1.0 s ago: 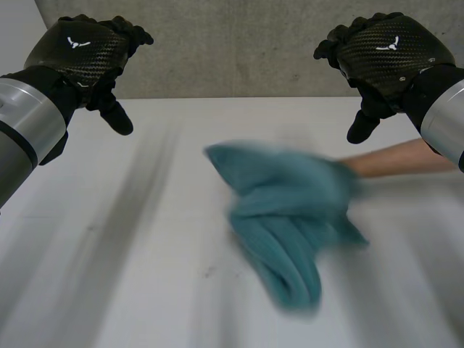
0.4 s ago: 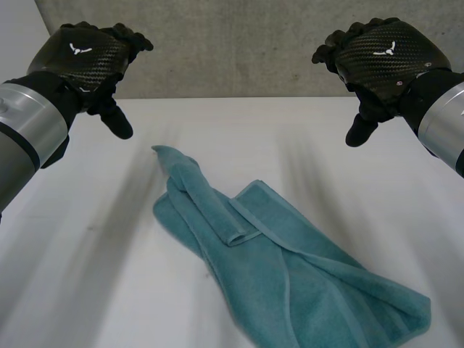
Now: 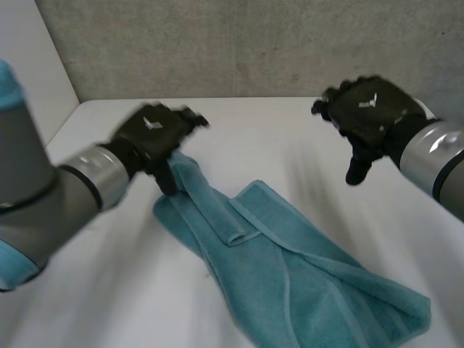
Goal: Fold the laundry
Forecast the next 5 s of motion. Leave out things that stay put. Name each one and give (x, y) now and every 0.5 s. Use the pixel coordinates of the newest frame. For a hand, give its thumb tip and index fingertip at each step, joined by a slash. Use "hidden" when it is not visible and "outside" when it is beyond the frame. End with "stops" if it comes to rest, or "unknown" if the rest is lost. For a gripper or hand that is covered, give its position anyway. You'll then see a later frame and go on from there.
teal towel: (290, 265) (290, 265) (290, 265) (290, 265) (290, 264) (278, 257) (257, 246) (235, 201) (220, 77) (240, 178) (236, 186)
left robot hand: (171, 191)/(207, 124) (217, 228)/(246, 183) (203, 226)/(241, 183) (154, 174)/(179, 141) (197, 216)/(222, 186) (188, 218)/(210, 191) (145, 195)/(162, 169) (111, 175)/(123, 151) outside (105, 190)/(114, 161) (117, 217)/(138, 163)
right robot hand: (352, 181)/(314, 111) (370, 282)/(336, 218) (359, 271)/(349, 252) (373, 256)/(357, 220) (367, 268)/(350, 229) (354, 275)/(338, 238) (336, 280)/(323, 247) (321, 284)/(310, 254) outside (335, 216)/(321, 189) (334, 227)/(319, 199)

